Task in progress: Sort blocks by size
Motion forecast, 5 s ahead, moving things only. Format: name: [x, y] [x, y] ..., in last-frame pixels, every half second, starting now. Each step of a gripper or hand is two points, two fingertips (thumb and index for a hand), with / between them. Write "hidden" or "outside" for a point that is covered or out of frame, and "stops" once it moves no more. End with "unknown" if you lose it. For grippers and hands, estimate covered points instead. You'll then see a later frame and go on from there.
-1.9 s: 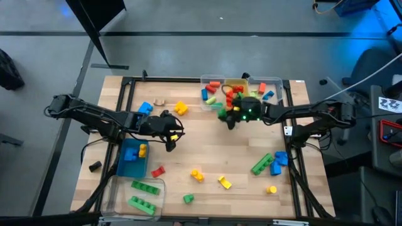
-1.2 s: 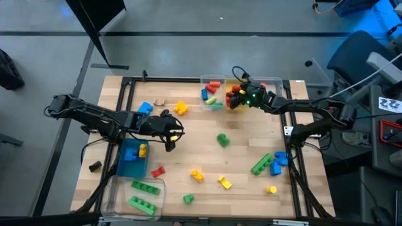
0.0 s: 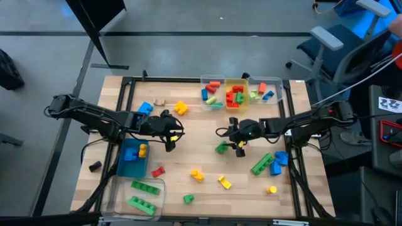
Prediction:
hand on the left: outside [368, 9]/[372, 1] outside outside [328, 14]/[325, 18] outside outside outside outside outside [88, 14]/[83, 19]
robot's left gripper: [184, 129]/[185, 133] [184, 129]/[185, 133] [184, 129]/[185, 133] [184, 129]/[185, 133] [183, 129]/[184, 133] [183, 129]/[184, 133] [183, 129]/[184, 133] [183, 129]/[184, 133] [183, 128]/[184, 132] [182, 117]/[184, 121] [182, 112]/[184, 116]
robot's right gripper: [222, 145]/[221, 137] [224, 149]/[223, 142] [221, 148]/[219, 140] [222, 149]/[220, 142] [222, 150]/[219, 143] [220, 149]/[219, 147] [219, 148]/[218, 145] [215, 129]/[214, 126] [233, 98]/[233, 95] [238, 91]/[239, 87] [238, 93]/[240, 86]

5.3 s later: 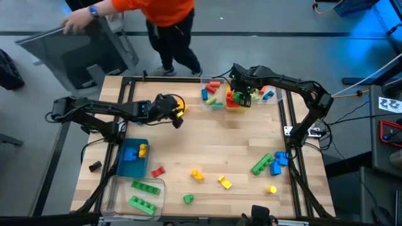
hand on the left: [65, 21]/[62, 27] [32, 32]/[26, 37] [12, 58]/[8, 65] [12, 77]/[11, 87] [39, 82]/[40, 93] [52, 92]/[51, 104] [57, 104]/[52, 116] [61, 121]/[56, 134] [63, 153]/[60, 166] outside outside
hand on the right: [117, 16]/[111, 21] [110, 29]/[100, 34] [90, 42]/[79, 49] [77, 50]/[65, 58] outside outside outside outside outside outside outside
robot's left gripper: [181, 106]/[183, 109] [168, 101]/[171, 103] [157, 106]/[163, 110] [146, 112]/[153, 115] [137, 125]/[145, 125] [137, 127]/[144, 125] [136, 124]/[142, 119] [136, 125]/[142, 121] [135, 125]/[141, 120] [135, 123]/[141, 119] [133, 121]/[139, 117]

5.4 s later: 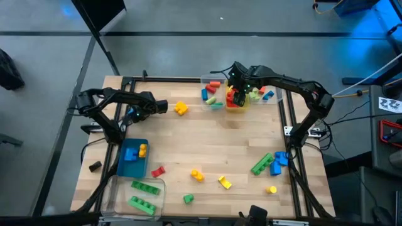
long blue block: [138, 111] hidden hidden [155, 109] [166, 111] [173, 113] [176, 111] [178, 110] [178, 111] [172, 136] [155, 169]
square yellow block: [181, 108] [181, 108] [181, 108] [181, 108] [187, 108] [193, 109] stops
hand on the left: outside outside outside outside outside outside [40, 55]/[47, 60] [43, 29]/[50, 33] outside outside outside
robot's left gripper: [135, 119]/[138, 117] [134, 117]/[139, 117] [144, 114]/[148, 114] [141, 112]/[148, 114] [157, 115]/[161, 117] [159, 114]/[164, 116] [166, 112]/[168, 113] [170, 109]/[172, 111] [171, 106]/[174, 108] [167, 132]/[168, 135] [155, 162]/[154, 165]
robot's right gripper: [237, 96]/[240, 89] [237, 96]/[240, 89] [238, 97]/[241, 90] [240, 98]/[243, 91] [240, 98]/[243, 91] [241, 98]/[243, 91] [241, 98]/[243, 91] [241, 98]/[243, 91] [241, 98]/[243, 91] [240, 102]/[243, 96] [227, 116]/[231, 111]

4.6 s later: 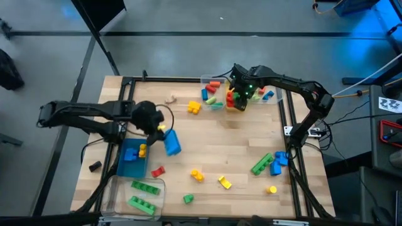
long blue block: [171, 141] [151, 176] [147, 182] [142, 188] [143, 188] [143, 188] [143, 188] [144, 192] [145, 189] [148, 185] [156, 187]
narrow long green block: [145, 188] [145, 188] [145, 186] [145, 184] [144, 183] [144, 183] [144, 182] stops
wide long green block: [142, 205] [142, 205] [143, 204] [144, 202] [144, 200] [145, 200] [145, 199] [145, 199] stops
robot's left gripper: [166, 137]/[166, 140] [151, 167]/[150, 170] [136, 178]/[134, 182] [136, 179]/[135, 183] [136, 179]/[136, 183] [136, 179]/[136, 183] [136, 180]/[137, 184] [137, 182]/[138, 185] [144, 176]/[145, 179] [154, 168]/[155, 171] [147, 176]/[148, 180]
robot's right gripper: [238, 105]/[241, 99] [224, 120]/[227, 115] [197, 138]/[199, 131] [176, 174]/[175, 164] [162, 197]/[160, 186] [145, 192]/[146, 181] [148, 192]/[148, 182] [149, 198]/[149, 187] stops

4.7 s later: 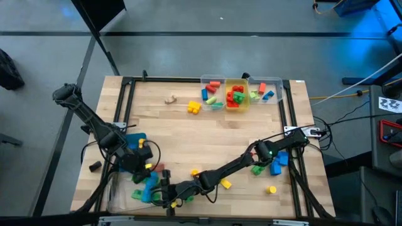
long blue block: [150, 187] [160, 186] [160, 186] [159, 187] [159, 187] [159, 189] [158, 193] [158, 196] [158, 198] [161, 196] [161, 196]
narrow long green block: [146, 180] [144, 179] [143, 180] [142, 180] [142, 181] [142, 182] [142, 184] stops
robot's left gripper: [150, 173]/[151, 176] [147, 177]/[147, 181] [158, 162]/[157, 166] [162, 144]/[163, 148] [165, 156]/[165, 161] [158, 168]/[158, 172] [158, 167]/[157, 172] [161, 163]/[160, 173] [163, 163]/[161, 173] [164, 160]/[162, 170] [164, 164]/[162, 168]
robot's right gripper: [149, 200]/[149, 189] [149, 193]/[148, 183] [168, 178]/[166, 167] [194, 159]/[194, 149] [209, 143]/[209, 134] [211, 139]/[211, 130] [213, 136]/[213, 126] stops

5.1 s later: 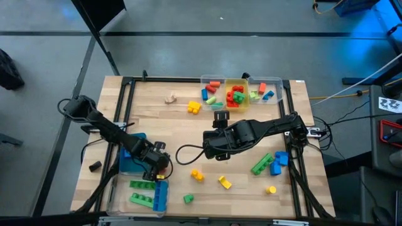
red arch block: hidden hidden hidden hidden hidden hidden hidden [159, 169] [170, 158] [199, 135] [207, 117]
robot's left gripper: [163, 165]/[163, 167] [163, 165]/[163, 167] [158, 159]/[157, 165] [154, 159]/[155, 165] [155, 158]/[157, 163] [155, 157]/[157, 162] [154, 159]/[155, 164] [155, 162]/[155, 162] [165, 153]/[166, 154] [201, 125]/[201, 126] [206, 110]/[206, 111]
robot's right gripper: [214, 136]/[214, 126] [214, 137]/[214, 127] [214, 137]/[214, 127] [222, 132]/[222, 121] [231, 128]/[232, 117] [244, 129]/[247, 120] [239, 140]/[241, 132] [239, 139]/[241, 130] [241, 137]/[243, 129] [235, 126]/[239, 119] [217, 125]/[220, 117]

